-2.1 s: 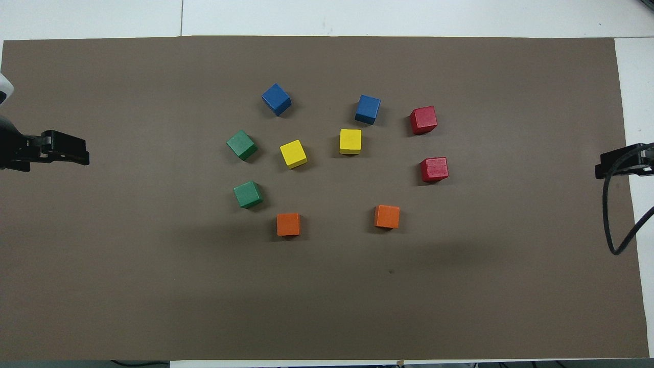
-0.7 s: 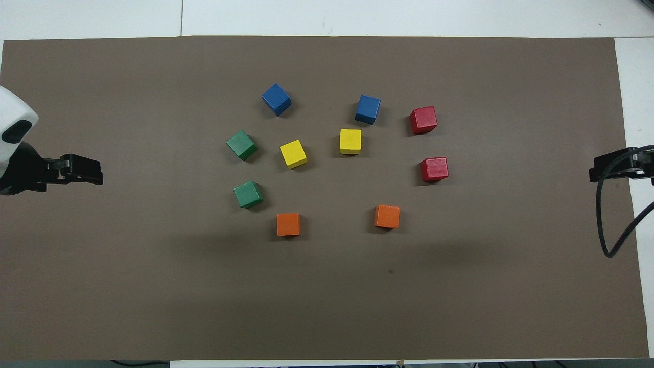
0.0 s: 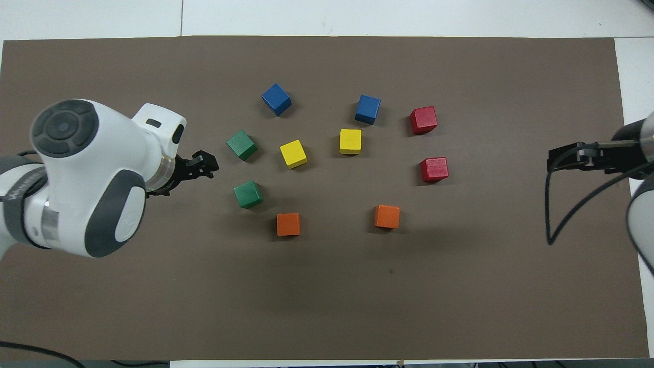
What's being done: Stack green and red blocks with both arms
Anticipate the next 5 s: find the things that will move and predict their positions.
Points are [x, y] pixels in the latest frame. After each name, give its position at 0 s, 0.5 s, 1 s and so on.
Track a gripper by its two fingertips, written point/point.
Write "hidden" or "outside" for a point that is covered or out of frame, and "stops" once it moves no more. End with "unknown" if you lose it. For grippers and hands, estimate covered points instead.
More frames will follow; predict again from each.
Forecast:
green block: [247, 194] [247, 194] [247, 194] [247, 194] [247, 194] [237, 193] [178, 187] [113, 173] [117, 167] [128, 164] [132, 167]
red block: [434, 170] [434, 170] [434, 170] [434, 170] [434, 170] [434, 170] [434, 170] [434, 170] [443, 166] [481, 158] [523, 155]
robot's left gripper: [204, 172]/[164, 189] [244, 172]/[209, 188] [267, 181]/[233, 196] [265, 184]/[231, 198] [265, 186]/[232, 201] [258, 191]/[239, 199] [185, 183]/[163, 187] [121, 172]/[98, 175] [135, 163]/[113, 165] [138, 162]/[117, 164] [141, 166]/[120, 168]
robot's right gripper: [606, 167]/[552, 165] [529, 160]/[483, 159] [493, 155]/[451, 154] [465, 151]/[427, 151] [459, 156]/[422, 156] [455, 171]/[419, 171] [456, 175]/[420, 176] [454, 173]/[422, 173] [449, 172]/[428, 172] [494, 159]/[472, 159] [541, 160]/[518, 161]

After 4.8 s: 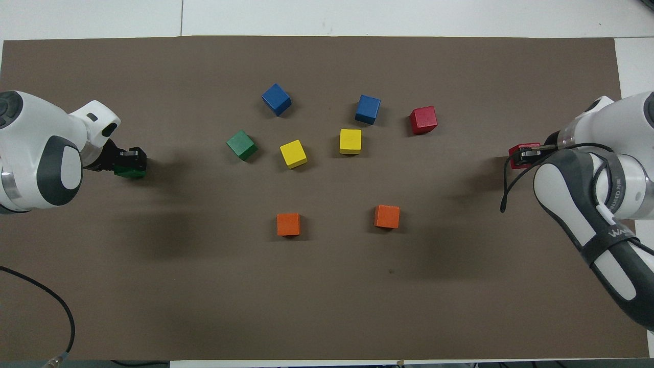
green block: [241, 145] [241, 145] [241, 145] [241, 145] [241, 145] [241, 145] [241, 145] [242, 146] [228, 148] [169, 154] [109, 166]
robot's left gripper: [140, 164]/[119, 167] [142, 168]/[122, 170] [147, 164]/[112, 169] [167, 138]/[131, 150] [222, 123]/[190, 144] [245, 123]/[215, 145] [257, 135]/[227, 154] [256, 139]/[229, 156] [236, 143]/[218, 154] [146, 158]/[122, 164] [122, 166]/[100, 168]
robot's right gripper: [540, 160]/[517, 160] [536, 159]/[514, 160] [532, 160]/[511, 160] [531, 162]/[509, 163] [540, 161]/[504, 163] [528, 141]/[488, 142] [488, 115]/[448, 119] [462, 99]/[424, 103] [448, 95]/[412, 100] [444, 106]/[409, 111] [442, 118]/[412, 122]

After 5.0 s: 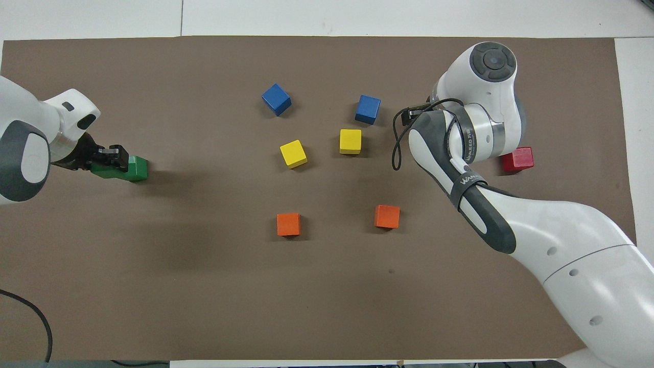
red block: hidden hidden hidden [531, 134] [532, 142] [530, 150] [528, 153] stops
robot's left gripper: [122, 166]/[99, 168] [125, 166]/[103, 168] [127, 166]/[105, 170] [129, 166]/[108, 170] [130, 166]/[108, 169] [136, 164]/[99, 170] [125, 161]/[85, 168] [96, 176]/[49, 183] [110, 181]/[63, 185] stops
robot's right gripper: [443, 118]/[411, 122] [458, 117]/[437, 119] [528, 122]/[506, 126] [546, 137]/[524, 140] [543, 140]/[521, 142] [540, 145]/[519, 145] [538, 154]/[516, 155] [535, 155]/[514, 156] [537, 157]/[515, 158] [539, 158]/[518, 159] [542, 158]/[520, 159]

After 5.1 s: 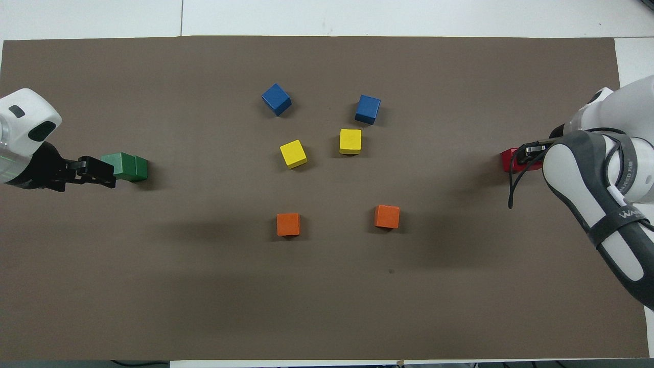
robot's left gripper: [110, 180]/[62, 184] [101, 177]/[51, 181] [91, 174]/[39, 178] [91, 174]/[39, 178] [85, 174]/[33, 179] [83, 173]/[31, 179] [81, 164]/[29, 170] [78, 164]/[25, 169] stops
robot's right gripper: [542, 157]/[520, 159] [541, 155]/[520, 157] [541, 155]/[520, 157] [541, 155]/[519, 156] [543, 154]/[517, 156] [551, 145]/[513, 147] [556, 132]/[513, 136] [612, 140]/[560, 144] [639, 149]/[584, 152] [643, 151]/[588, 153] [635, 150]/[580, 154]

